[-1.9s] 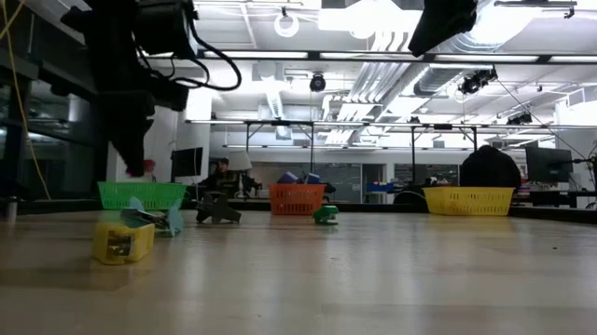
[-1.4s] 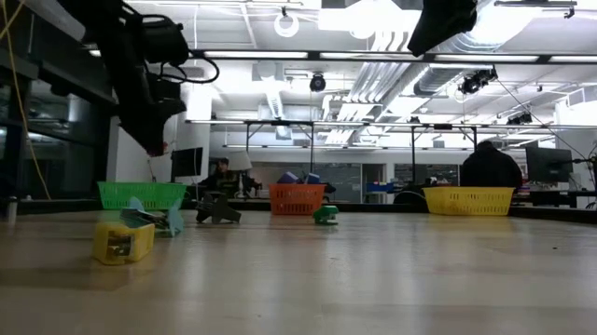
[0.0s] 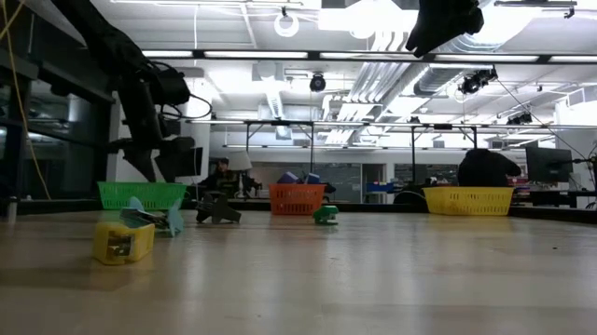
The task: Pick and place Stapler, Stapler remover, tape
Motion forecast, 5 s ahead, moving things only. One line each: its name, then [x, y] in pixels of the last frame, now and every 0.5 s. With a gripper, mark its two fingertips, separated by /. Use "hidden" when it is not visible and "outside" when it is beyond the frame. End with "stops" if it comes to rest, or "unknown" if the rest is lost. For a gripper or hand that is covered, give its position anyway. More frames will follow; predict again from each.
robot's left gripper: [154, 179]/[167, 179] [191, 134]/[195, 130] [207, 117]/[202, 109] [211, 119]/[204, 111] [195, 125]/[192, 119] [169, 146]/[178, 131] [185, 167]/[183, 166] [189, 189]/[195, 196] [183, 217]/[199, 225] [186, 212]/[205, 224] [194, 211]/[215, 221]
robot's right gripper: [408, 50]/[416, 56] [408, 50]/[416, 56] [408, 50]/[416, 56] [409, 50]/[415, 56] [419, 56]/[424, 62] [424, 59]/[429, 64] stops

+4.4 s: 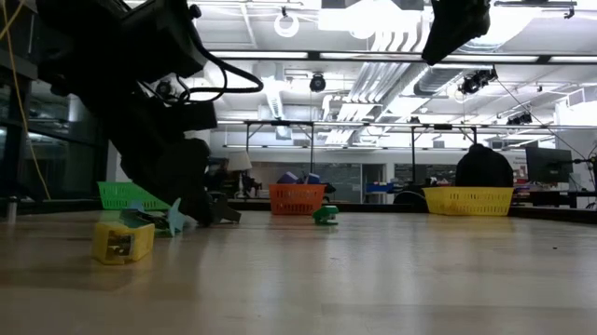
black staple remover: [217, 210] [217, 210] [219, 210] [221, 210] [224, 209] [238, 174] [272, 89] [302, 18] [303, 14] stops
robot's left gripper: [186, 212]/[205, 223] [194, 211]/[213, 221] [203, 214]/[222, 222] [205, 219]/[219, 224] [208, 222]/[213, 223] [220, 200]/[222, 202] [281, 75]/[282, 73] [300, 27]/[301, 25] [302, 22]/[303, 19] stops
robot's right gripper: [425, 60]/[430, 65] [425, 60]/[430, 65] [425, 60]/[430, 64] [425, 60]/[429, 64] [425, 60]/[429, 64] [412, 49]/[414, 55] [363, 14]/[361, 25] [330, 5]/[327, 13] [318, 9]/[315, 14] [313, 1]/[311, 5] [314, 4]/[313, 7]

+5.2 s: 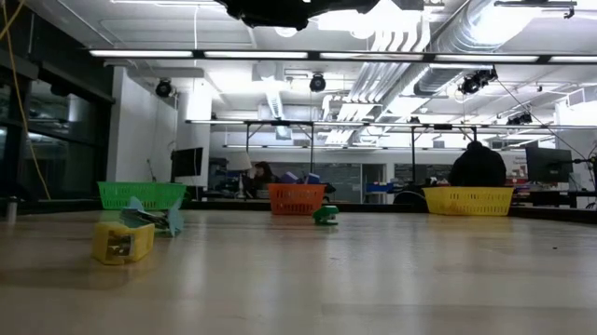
black staple remover: [305, 12] [305, 14] [306, 17] [314, 30] [353, 84] [401, 120] [448, 157] [458, 171] hidden hidden hidden
robot's left gripper: [303, 20]/[303, 17] [302, 22]/[303, 19] [300, 27]/[300, 24] [296, 34]/[294, 32] [231, 30]/[232, 37] [210, 35]/[207, 44] [205, 44]/[199, 52] stops
robot's right gripper: [314, 4]/[313, 7] [314, 5]/[314, 9] [316, 10]/[316, 14] [318, 16]/[319, 20] [354, 76]/[359, 78] [394, 116]/[402, 117] [444, 152]/[451, 156] [460, 165]/[465, 169] [453, 165]/[467, 175] [411, 150]/[426, 160] [354, 139]/[368, 149]

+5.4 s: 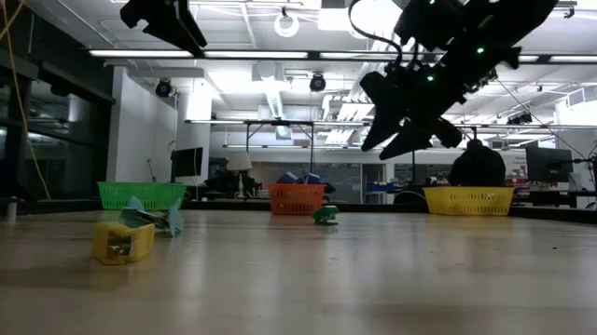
small green stapler: [326, 215] [326, 215] [326, 215] [326, 215] [326, 215] [326, 215] [326, 215] [318, 195] [292, 93] [312, 5] hidden
robot's left gripper: [204, 43]/[200, 51] [204, 44]/[200, 51] [204, 44]/[200, 51] [204, 44]/[200, 51] [202, 46]/[198, 53] [202, 46]/[197, 54] [200, 48]/[194, 56] [201, 48]/[195, 54] [229, 17]/[220, 27] outside outside
robot's right gripper: [361, 149]/[377, 157] [380, 187]/[395, 191] [370, 231]/[388, 233] [331, 238]/[352, 236] [327, 237]/[348, 235] [326, 237]/[346, 235] [333, 239]/[342, 237] [317, 209]/[323, 209] [288, 83]/[291, 89] outside outside

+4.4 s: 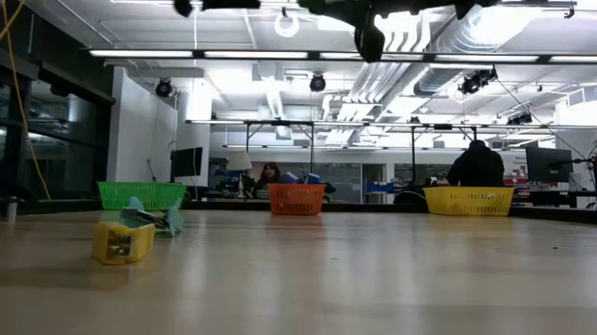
small green stapler: [312, 5] hidden hidden hidden hidden hidden hidden [304, 8] [265, 52] [209, 109] [174, 144]
robot's left gripper: outside/[259, 3] outside outside outside outside outside outside outside [266, 45]/[266, 48] [212, 115]/[212, 117] [170, 144]/[172, 145]
robot's right gripper: outside/[309, 6] outside outside outside outside outside outside outside outside/[364, 17] [362, 4]/[367, 24] [363, 9]/[368, 28]

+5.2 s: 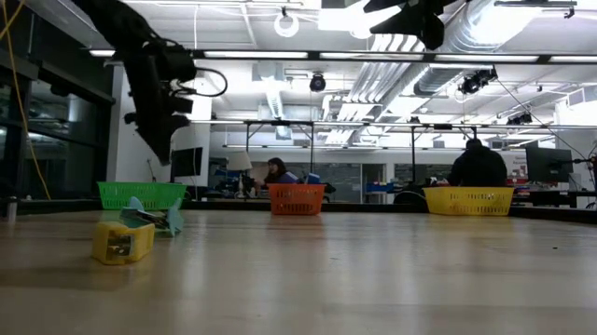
small green stapler: [162, 155] [156, 168] [156, 168] hidden hidden hidden hidden hidden hidden hidden hidden
robot's left gripper: [162, 156]/[164, 156] [154, 168]/[156, 168] [155, 167]/[157, 168] [153, 167]/[161, 169] [202, 144]/[199, 140] [186, 148]/[176, 138] [158, 150]/[159, 138] [155, 130]/[167, 112] [172, 151]/[193, 131] [167, 178]/[190, 159] [146, 184]/[186, 153]
robot's right gripper: [363, 12]/[369, 30] [363, 12]/[369, 30] [363, 12]/[369, 30] [364, 12]/[369, 30] [366, 16]/[371, 34] [369, 17]/[373, 37] [371, 22]/[375, 41] [372, 22]/[375, 41] [379, 35]/[382, 52] [383, 39]/[386, 56] [383, 40]/[386, 57]

